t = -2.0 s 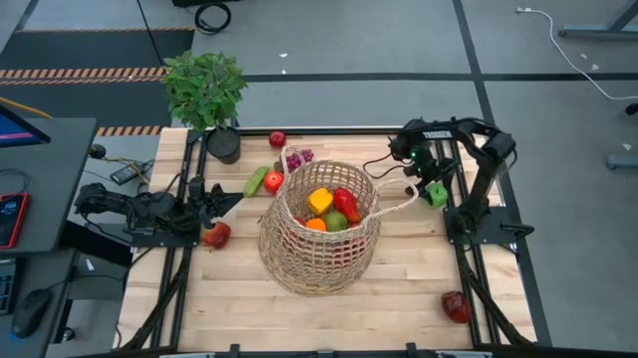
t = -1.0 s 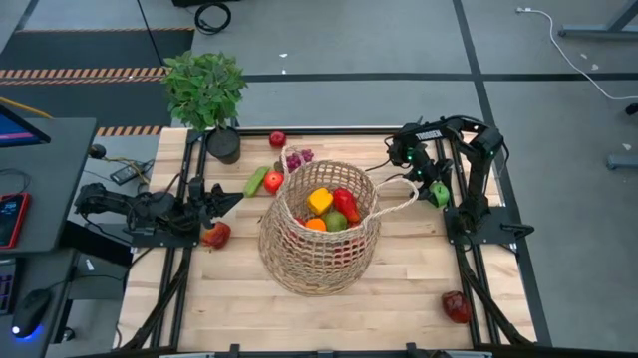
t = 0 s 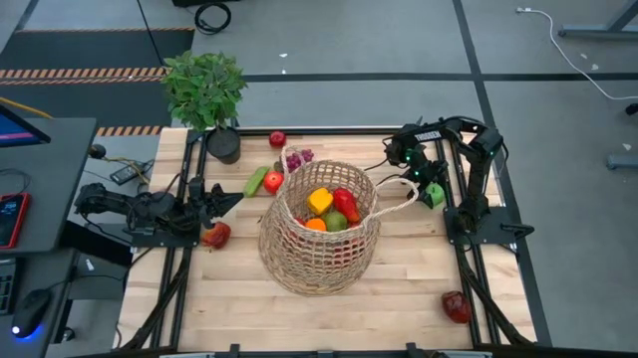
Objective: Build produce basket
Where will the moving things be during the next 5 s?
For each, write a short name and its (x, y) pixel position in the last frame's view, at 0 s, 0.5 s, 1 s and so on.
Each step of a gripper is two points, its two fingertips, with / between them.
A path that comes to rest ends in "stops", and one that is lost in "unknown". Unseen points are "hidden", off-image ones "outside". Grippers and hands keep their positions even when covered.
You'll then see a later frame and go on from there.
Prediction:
green apple: (433, 195) (433, 195) (420, 178) (389, 136) (391, 71) (416, 39) (427, 30) (381, 76) (364, 122) (341, 164) (325, 189)
robot's right gripper: (430, 208)/(442, 192) (431, 208)/(443, 193) (419, 194)/(432, 180) (381, 153)/(396, 143) (376, 83)/(373, 76) (433, 28)/(411, 13) (428, 45)/(404, 25) (365, 99)/(358, 76) (349, 145)/(351, 116) (338, 184)/(338, 152) (324, 214)/(321, 185)

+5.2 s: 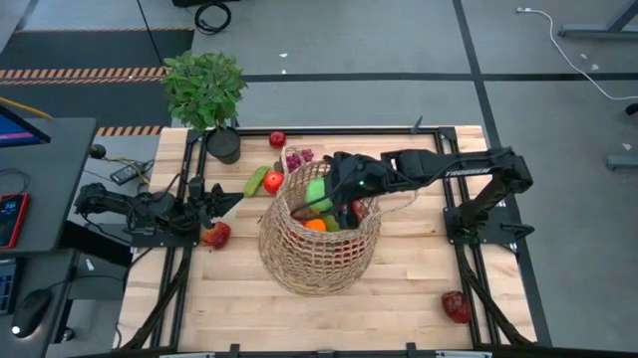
green apple: (321, 195) (319, 201) (320, 204) (321, 206) (322, 208) (318, 209) (316, 208) (312, 209) (306, 212) stops
robot's right gripper: (321, 213)/(320, 183) (320, 218)/(321, 192) (325, 232)/(331, 211) (331, 228)/(337, 207) (331, 217)/(338, 197) (348, 193)/(357, 173) (368, 176)/(368, 156) (373, 261)/(374, 234) (426, 302)/(427, 270) (450, 302)/(456, 274) (456, 320)/(462, 292)

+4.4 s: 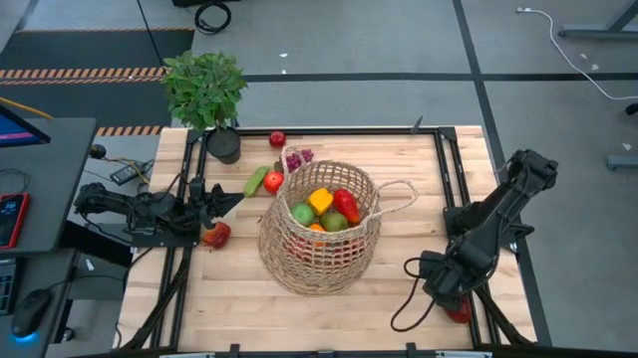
dark red apple: (457, 306) (457, 307) (459, 309) (462, 310) (449, 311) (423, 310) (390, 282) (365, 218) (354, 150) (343, 152) (332, 154)
robot's right gripper: (448, 297)/(455, 269) (455, 314)/(461, 287) (452, 318)/(459, 291) (452, 318)/(458, 293) (445, 322)/(447, 296) (416, 326)/(415, 298) (390, 296)/(384, 271) (370, 218)/(353, 202) (373, 140)/(354, 128) (373, 114)/(356, 103) (331, 143)/(336, 124)

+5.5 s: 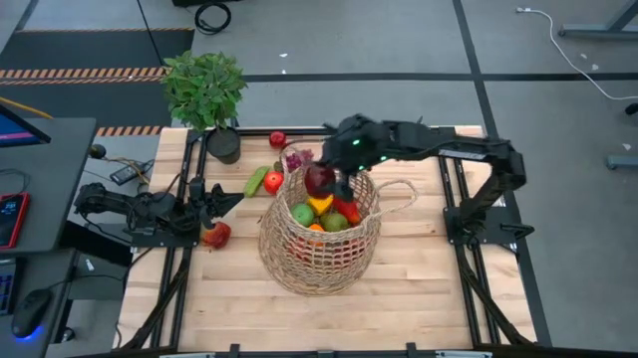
dark red apple: (320, 181) (317, 204) (323, 203) (330, 190) (326, 194) (324, 197) (327, 193) (331, 187) (334, 184) hidden hidden
robot's left gripper: (244, 195)/(244, 196) (244, 195)/(244, 196) (244, 195)/(244, 196) (244, 195)/(244, 196) (244, 195)/(244, 196) (232, 181)/(231, 182) (274, 175)/(275, 176) (308, 173)/(309, 175) (328, 176)/(329, 178) (320, 177)/(320, 179) (295, 166)/(296, 168)
robot's right gripper: (315, 191)/(317, 167) (311, 214)/(312, 193) (317, 212)/(320, 190) (325, 200)/(329, 176) (319, 203)/(324, 180) (318, 208)/(323, 186) (318, 198)/(324, 176) (327, 183)/(333, 159) (325, 196)/(328, 169) (339, 173)/(344, 147) (385, 157)/(391, 133)

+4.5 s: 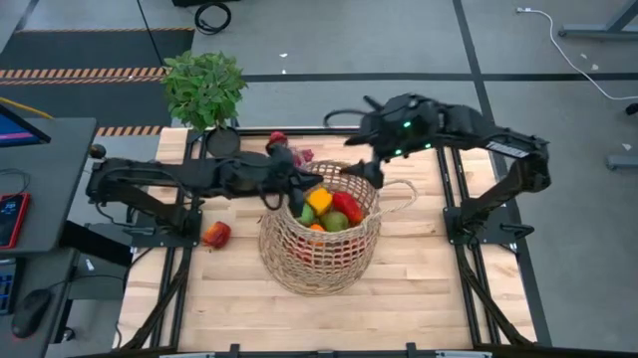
robot's left gripper: (320, 177)/(320, 179) (295, 166)/(296, 168) (295, 166)/(296, 168) (294, 169)/(294, 171) (293, 186)/(293, 187) (269, 190)/(269, 193) (247, 195)/(246, 197) stops
robot's right gripper: (339, 173)/(344, 147) (385, 157)/(391, 133) (402, 163)/(404, 144) (408, 174)/(404, 159) (408, 182)/(402, 170) (408, 194)/(399, 184) (409, 198)/(397, 191) (418, 198)/(402, 190) (425, 200)/(405, 193) (426, 206)/(405, 197) (422, 196)/(406, 185)

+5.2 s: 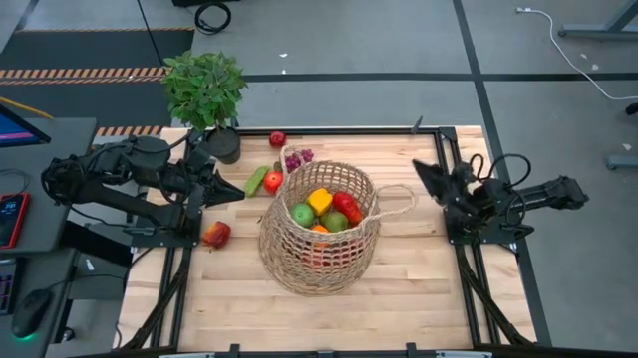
red and yellow apple: (215, 235) (215, 235) (215, 235) (215, 235) (215, 235) (215, 235) (215, 235) (214, 239) (210, 246) (215, 252) (232, 265)
robot's left gripper: (244, 194)/(244, 195) (244, 202)/(244, 204) (236, 208)/(238, 211) (224, 212)/(227, 213) (214, 220)/(227, 225) (213, 215)/(229, 223) (218, 222)/(234, 231) (215, 229)/(230, 238) (214, 236)/(229, 245) (220, 239)/(232, 246) (239, 230)/(251, 236)
robot's right gripper: (416, 169)/(411, 161) (437, 145)/(455, 148) stops

